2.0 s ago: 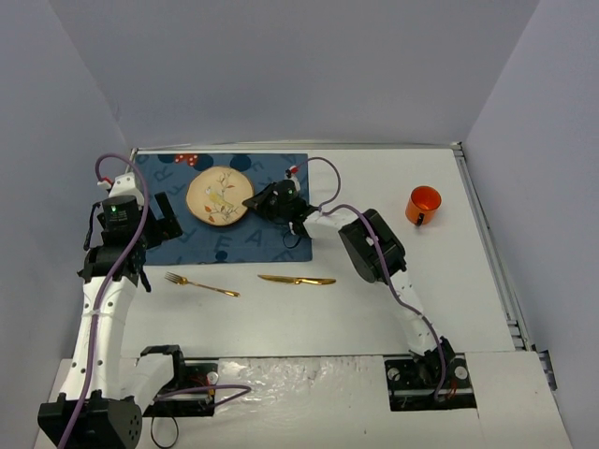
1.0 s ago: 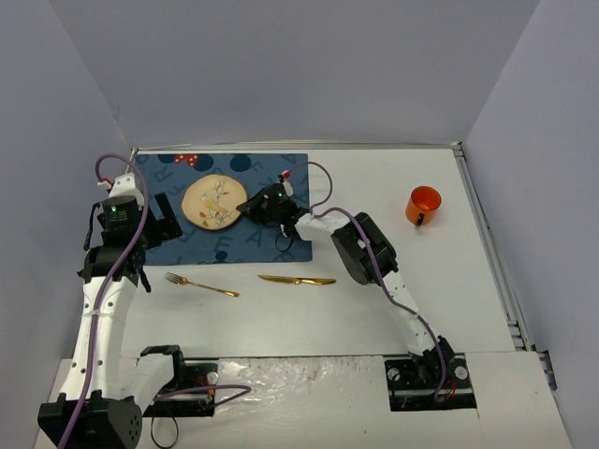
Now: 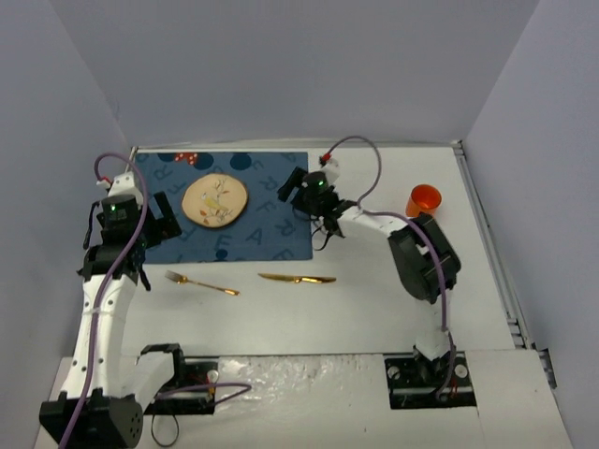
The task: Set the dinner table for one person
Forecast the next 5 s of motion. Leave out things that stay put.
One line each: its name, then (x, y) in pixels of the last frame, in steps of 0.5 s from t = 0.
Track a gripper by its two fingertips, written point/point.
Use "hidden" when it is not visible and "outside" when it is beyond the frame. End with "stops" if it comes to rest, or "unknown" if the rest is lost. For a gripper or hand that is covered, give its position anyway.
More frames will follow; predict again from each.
orange mug: (423, 206) hidden (423, 206) (423, 206) (423, 204) (404, 194) (339, 165) (300, 155) (293, 153) (289, 154) (290, 158)
robot's right gripper: (281, 193)/(300, 202) (389, 190)/(415, 201) (420, 208)/(439, 217) (414, 217)/(428, 222) (419, 215)/(424, 216) (401, 203)/(403, 203) (336, 167)/(338, 166) (305, 162)/(307, 161) (300, 163)/(301, 162) stops

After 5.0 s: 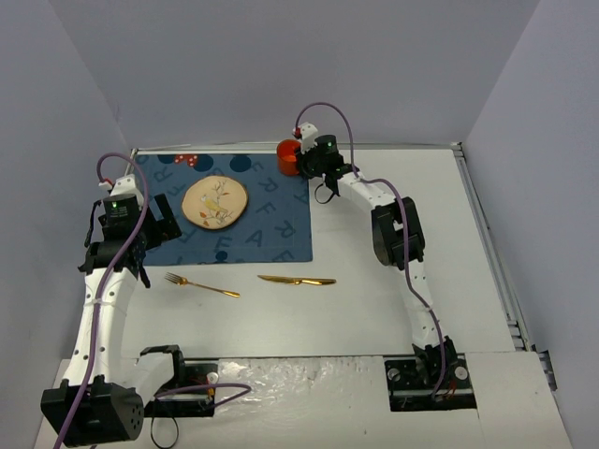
gold knife: (297, 280) (297, 280) (297, 280) (297, 280) (297, 280) (298, 288) (298, 288) (299, 288) (299, 289) (296, 285) (284, 242)
robot's right gripper: (296, 166)/(298, 165) (297, 175)/(316, 163) (303, 224)/(323, 207) (296, 294)/(309, 273) (295, 295)/(305, 278) (299, 292)/(300, 290) (298, 293)/(301, 290) (302, 294)/(305, 290) (303, 294)/(304, 293) (297, 287)/(298, 286) (282, 229)/(283, 229)

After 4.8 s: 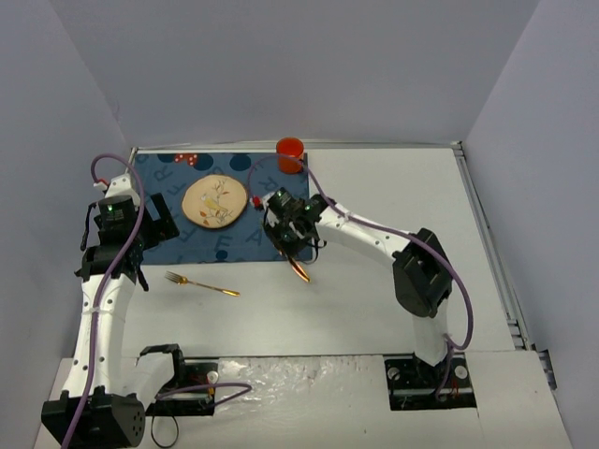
gold knife: (286, 254) (281, 220) stops
robot's left gripper: (137, 238)/(171, 225) (137, 238)/(171, 225) (137, 238)/(171, 225) (137, 238)/(171, 225) (137, 238)/(171, 225) (137, 238)/(171, 225) (141, 248)/(173, 233) (156, 275)/(185, 257) (166, 303)/(191, 279) (182, 303)/(205, 280) (187, 294)/(203, 278)
robot's right gripper: (287, 258)/(288, 257) (279, 221)/(280, 221) (278, 223)/(280, 223) (278, 224)/(279, 224) (278, 222)/(279, 222) (277, 222)/(280, 223) (274, 207)/(293, 208) (283, 237)/(303, 231) (293, 243)/(314, 235) (304, 248)/(330, 238) (318, 239)/(347, 232)

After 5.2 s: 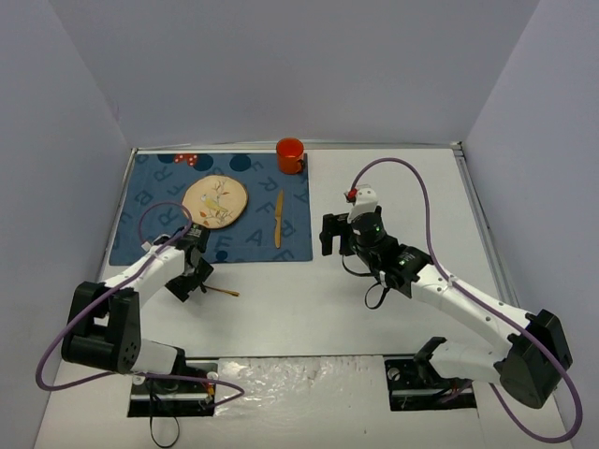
gold fork: (201, 285) (201, 285) (197, 294) (167, 238) (154, 224) (149, 220) (154, 222) stops
robot's left gripper: (189, 295)/(202, 281) (198, 287)/(201, 284) (196, 292)/(196, 292) (167, 232)/(167, 232) (153, 214)/(153, 214) (152, 216)/(152, 216) (158, 221)/(158, 221) (161, 218)/(161, 218) (154, 217)/(161, 217) (122, 186)/(154, 183) (89, 216)/(134, 205)
robot's right gripper: (321, 237)/(351, 231) (322, 237)/(351, 232) (323, 237)/(352, 232) (321, 240)/(349, 233) (317, 245)/(344, 237) (318, 248)/(344, 240) (318, 248)/(345, 240) (318, 249)/(345, 240) (318, 249)/(345, 240) (330, 238)/(359, 230) (385, 217)/(424, 216)

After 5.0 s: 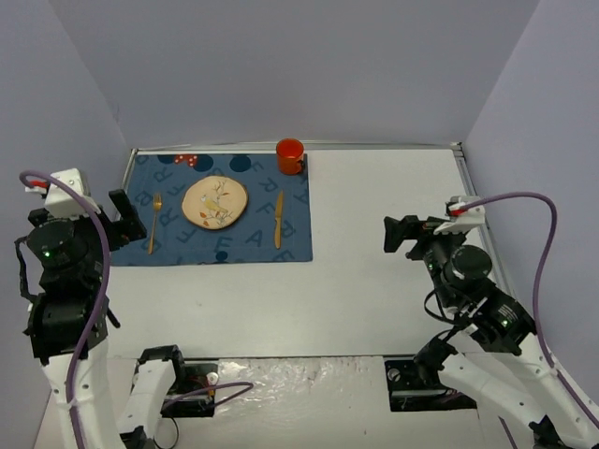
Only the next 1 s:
robot's left gripper: (90, 216)/(135, 205) (101, 275)/(145, 263) (103, 277)/(145, 264)
robot's right gripper: (385, 217)/(424, 216) (419, 229)/(458, 233) (422, 232)/(461, 238)

